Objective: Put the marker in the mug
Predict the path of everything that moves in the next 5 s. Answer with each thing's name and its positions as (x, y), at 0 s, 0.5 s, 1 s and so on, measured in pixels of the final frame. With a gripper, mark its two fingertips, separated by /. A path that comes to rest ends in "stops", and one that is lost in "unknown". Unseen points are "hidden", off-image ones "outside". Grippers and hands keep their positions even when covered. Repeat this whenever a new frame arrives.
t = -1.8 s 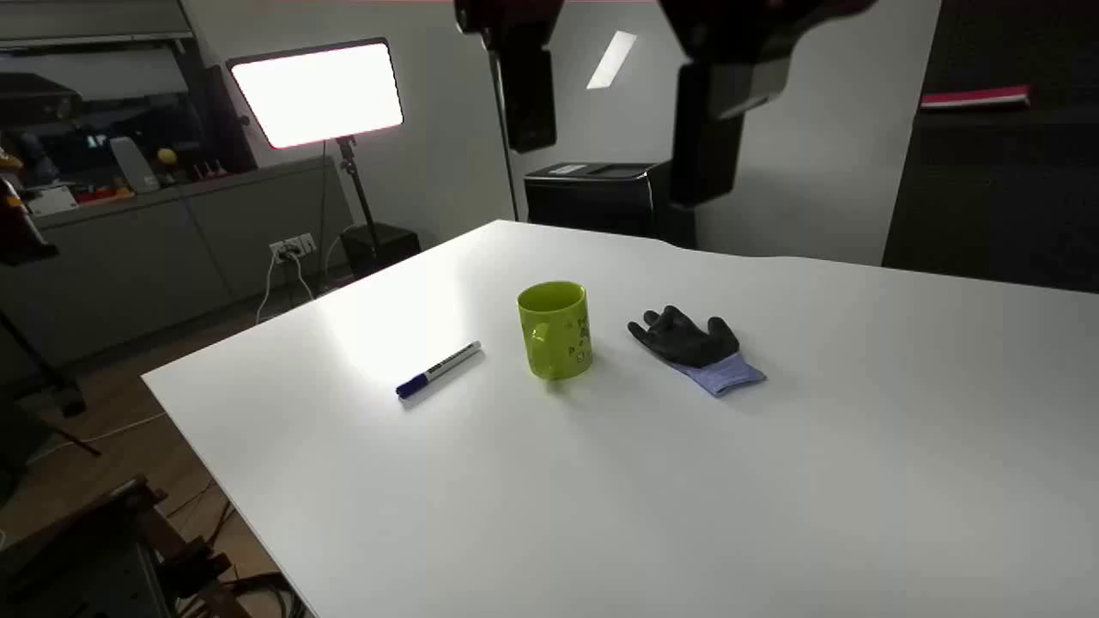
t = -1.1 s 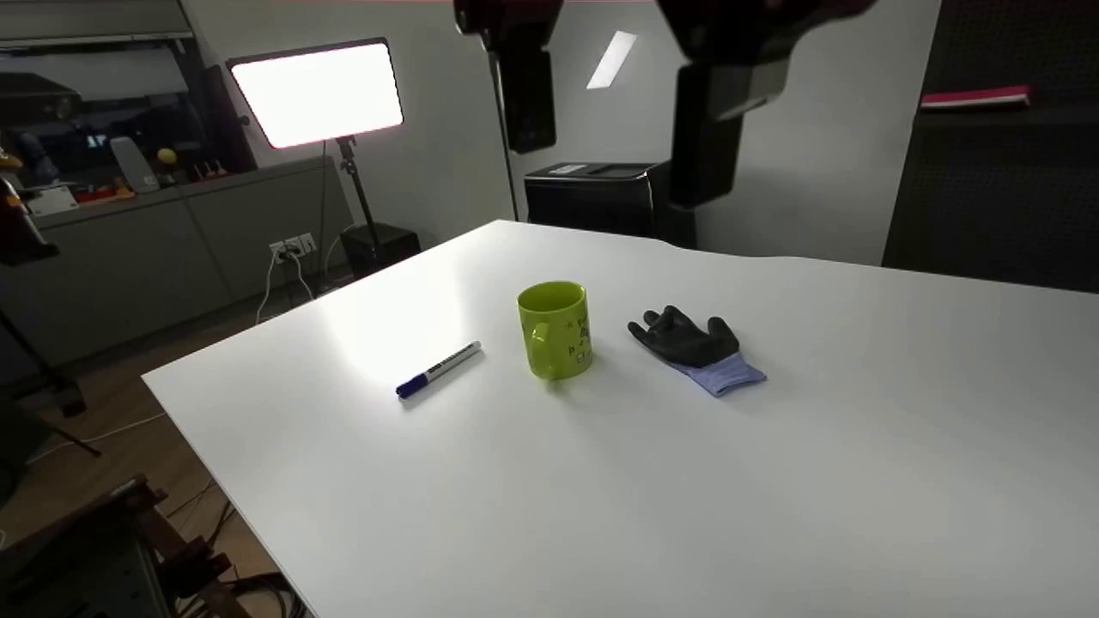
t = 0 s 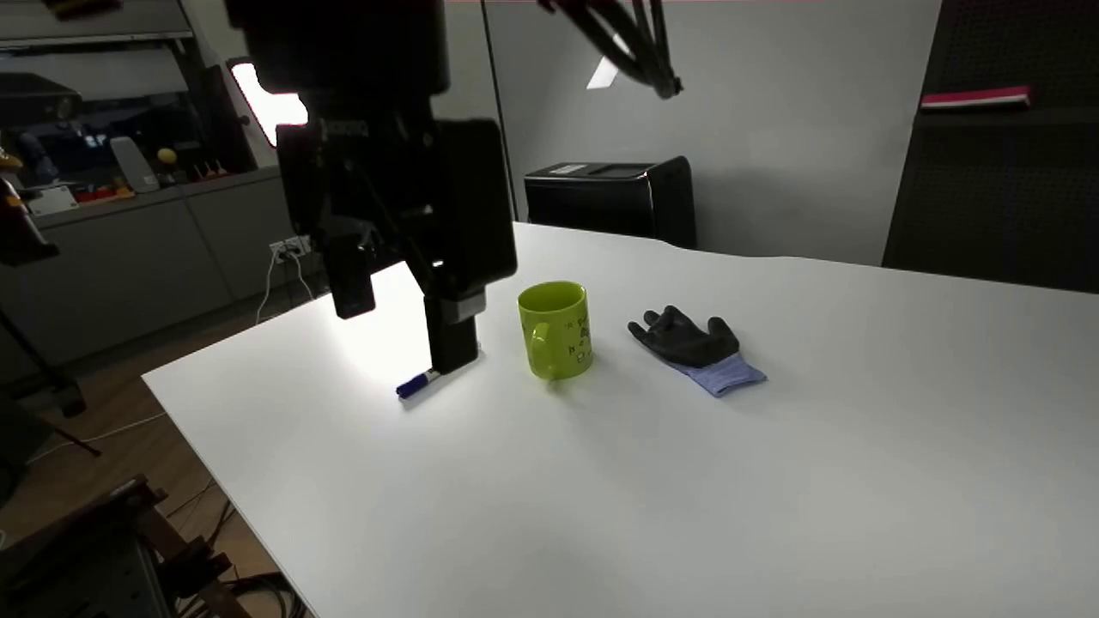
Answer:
gripper: (454, 359)/(363, 313) (383, 383)/(321, 336) (353, 394)/(304, 353) (359, 410)/(318, 369) (370, 435)/(334, 395) (376, 439)/(341, 400) (376, 438)/(341, 399) (386, 439)/(348, 401) (413, 424)/(373, 388) (430, 417)/(391, 383) (451, 418)/(411, 387)

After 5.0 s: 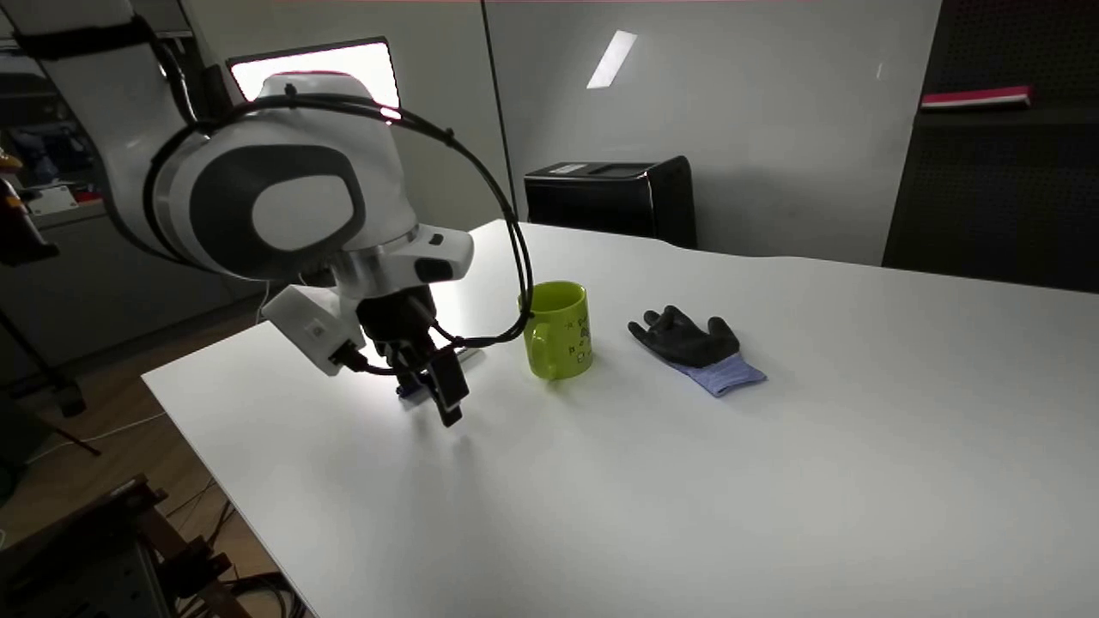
marker with blue cap: (438, 371) (438, 366) (438, 366) (439, 365) (442, 363) (443, 362) (444, 362) (446, 362) (452, 362) (466, 357) (472, 330)
gripper: (451, 418)/(411, 387) (451, 402)/(411, 377) (455, 378)/(417, 358) (455, 385)/(419, 363) (463, 387)/(427, 363) (453, 383)/(418, 358) (450, 387)/(420, 365) (446, 377)/(434, 367) (451, 376)/(443, 370) (465, 373)/(457, 366) (471, 345)/(463, 338)

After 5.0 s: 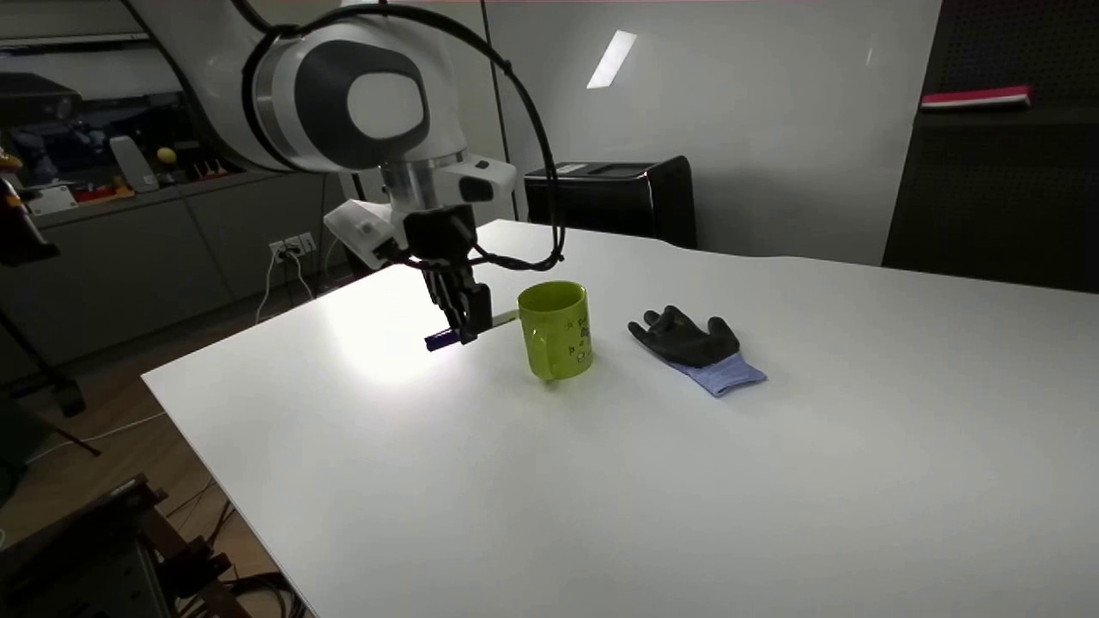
marker with blue cap: (472, 330) (470, 305) (471, 282) (487, 274) (494, 263) (501, 252) (505, 249) (499, 270) (506, 290) (521, 301) (533, 309)
gripper: (471, 345)/(463, 338) (459, 332)/(452, 324) (468, 297)/(460, 290) (481, 290)/(474, 281) (509, 282)/(505, 271) (500, 257)/(498, 245) (495, 265)/(496, 252) (484, 284)/(487, 271) (491, 304)/(495, 290) (512, 317)/(516, 303) (511, 317)/(515, 303)

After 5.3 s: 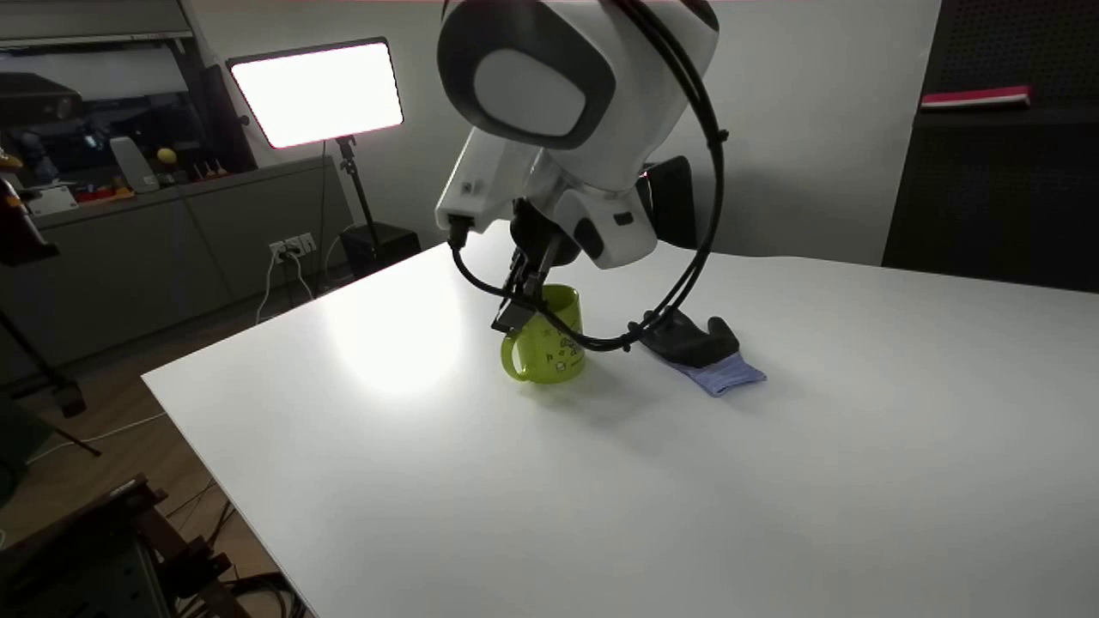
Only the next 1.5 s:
gripper: (501, 331)/(509, 299) (498, 339)/(497, 290) (500, 279)/(480, 242) (465, 259)/(426, 234)

